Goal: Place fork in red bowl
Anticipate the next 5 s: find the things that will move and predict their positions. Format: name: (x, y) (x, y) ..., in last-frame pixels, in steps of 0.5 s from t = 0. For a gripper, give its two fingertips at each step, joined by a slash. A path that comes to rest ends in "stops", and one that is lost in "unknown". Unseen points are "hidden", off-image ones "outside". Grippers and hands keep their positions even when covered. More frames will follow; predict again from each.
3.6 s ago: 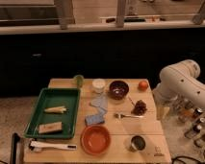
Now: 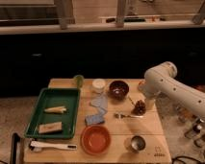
robot's right gripper: (148, 110)/(139, 90) (147, 111)/(138, 91) (146, 112)/(136, 93) (144, 114)/(134, 96) (138, 119)/(129, 100) (135, 120)/(128, 106) (130, 117)/(128, 113) (128, 117)/(128, 116) (128, 118)/(128, 117) (128, 117)/(127, 116) (128, 115)/(128, 114)

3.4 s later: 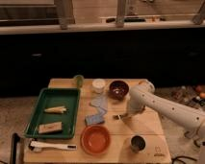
metal fork: (127, 116) (127, 116) (126, 117) (125, 117) (124, 116) (123, 116) (122, 116) (119, 118) (117, 120) (115, 121) (113, 123)
robot's right gripper: (129, 117)/(128, 116) (128, 118)/(128, 117) (128, 117)/(127, 116) (128, 116)/(128, 114) (128, 114)/(128, 113) (127, 115)/(127, 114) (126, 118)/(123, 113) (124, 117)/(122, 114) (122, 117)/(120, 115) (120, 119)/(118, 117) (118, 119)/(116, 118)

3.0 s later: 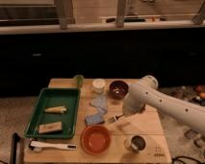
metal fork: (122, 116) (119, 118) (117, 120) (115, 121) (113, 123) (110, 125) (108, 127) (106, 129) (104, 131) (101, 132) (99, 134)
robot's right gripper: (126, 118)/(123, 113) (124, 117)/(122, 114) (122, 117)/(120, 115) (120, 119)/(118, 117) (118, 119)/(116, 118) (115, 121)/(113, 120) (111, 123)/(109, 122) (107, 128)/(105, 126) (102, 132)/(100, 131) (101, 134)/(99, 133) (102, 134)/(100, 133)

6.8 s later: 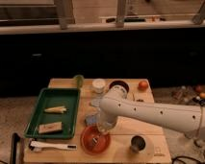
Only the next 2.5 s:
robot's right gripper: (103, 134)/(101, 132) (103, 135)/(100, 132) (109, 138)/(95, 128) (111, 140)/(91, 126) stops

